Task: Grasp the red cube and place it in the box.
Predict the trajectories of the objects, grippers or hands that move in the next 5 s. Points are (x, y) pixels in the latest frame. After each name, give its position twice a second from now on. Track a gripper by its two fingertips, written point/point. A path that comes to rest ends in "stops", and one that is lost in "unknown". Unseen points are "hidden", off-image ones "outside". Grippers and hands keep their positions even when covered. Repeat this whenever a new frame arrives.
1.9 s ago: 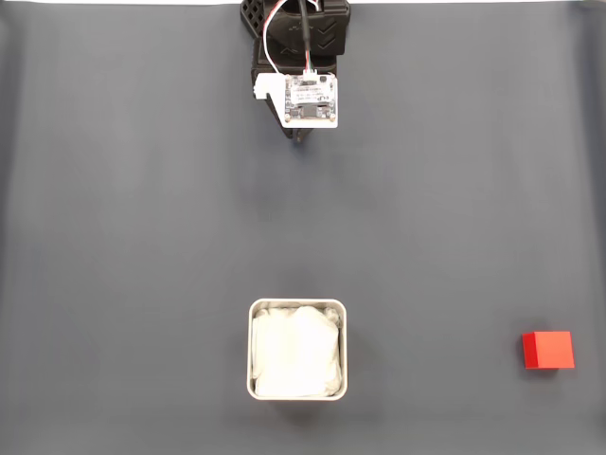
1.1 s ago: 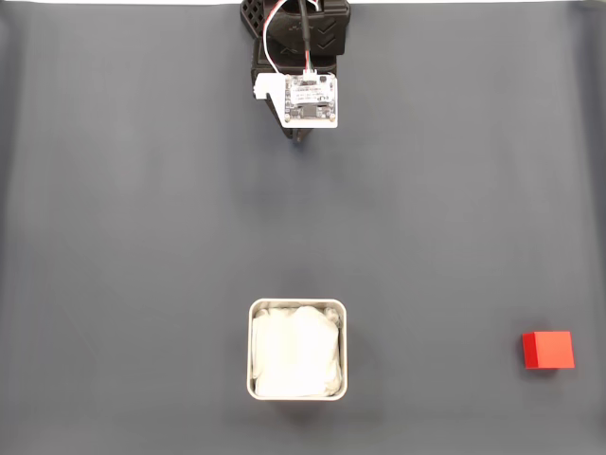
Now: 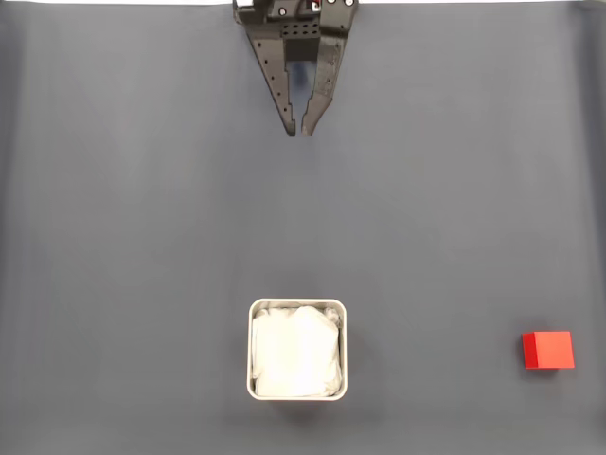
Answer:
black robot gripper: (293, 134)/(305, 134) (293, 148)/(305, 150) (339, 173)/(351, 173) (385, 198)/(397, 195) (418, 213)/(445, 204) (444, 232)/(486, 214) (463, 256)/(517, 228) (486, 274)/(546, 235) (498, 297)/(560, 254) (507, 320)/(569, 276) (505, 328)/(566, 286)

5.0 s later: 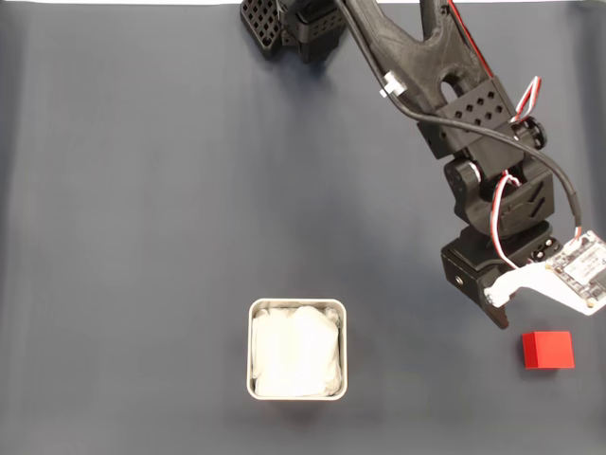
red cube: (548, 350) (548, 350) (548, 350) (548, 350) (552, 349) (557, 348) (561, 346) (565, 343) (568, 342) (571, 342) (575, 341)
black robot gripper: (505, 328)/(566, 286) (509, 343)/(568, 302) (520, 354)/(574, 315) (525, 361)/(577, 323) (532, 362)/(583, 324) (540, 363)/(588, 325) (546, 363)/(587, 328) (549, 360)/(582, 331) (550, 357)/(581, 331) (549, 353)/(582, 329) (549, 352)/(584, 326)

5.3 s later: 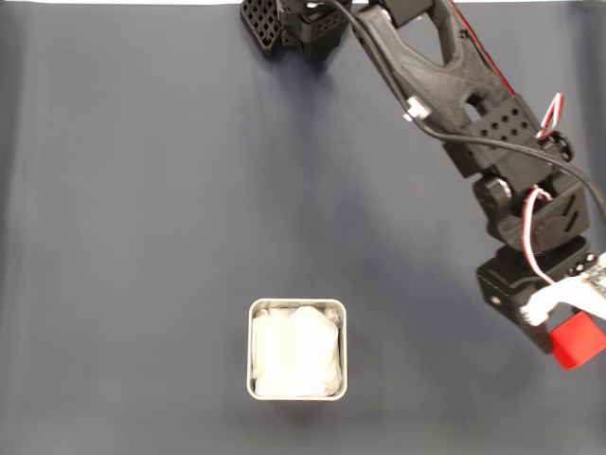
red cube: (578, 340) (538, 342) (481, 338) (433, 332) (382, 334) (343, 335) (318, 336) (302, 340) (297, 344) stops
black robot gripper: (549, 352)/(586, 324) (506, 353)/(547, 325) (449, 346)/(499, 324) (402, 338)/(456, 324) (353, 337)/(408, 331) (316, 336)/(370, 337) (292, 335)/(345, 340) (277, 339)/(329, 346) (272, 343)/(324, 350) stops

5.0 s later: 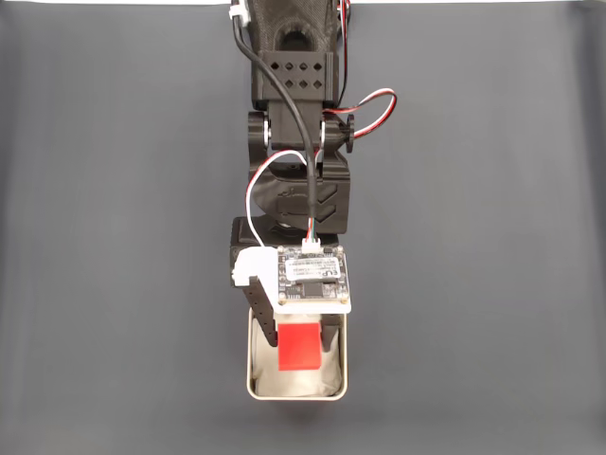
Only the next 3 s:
red cube: (299, 346) (290, 359) stops
black robot gripper: (275, 346)/(326, 351) (276, 340)/(373, 332) (278, 337)/(380, 325) (288, 325)/(344, 322) (301, 271)/(319, 273) (305, 179)/(316, 181) (297, 144)/(308, 148)

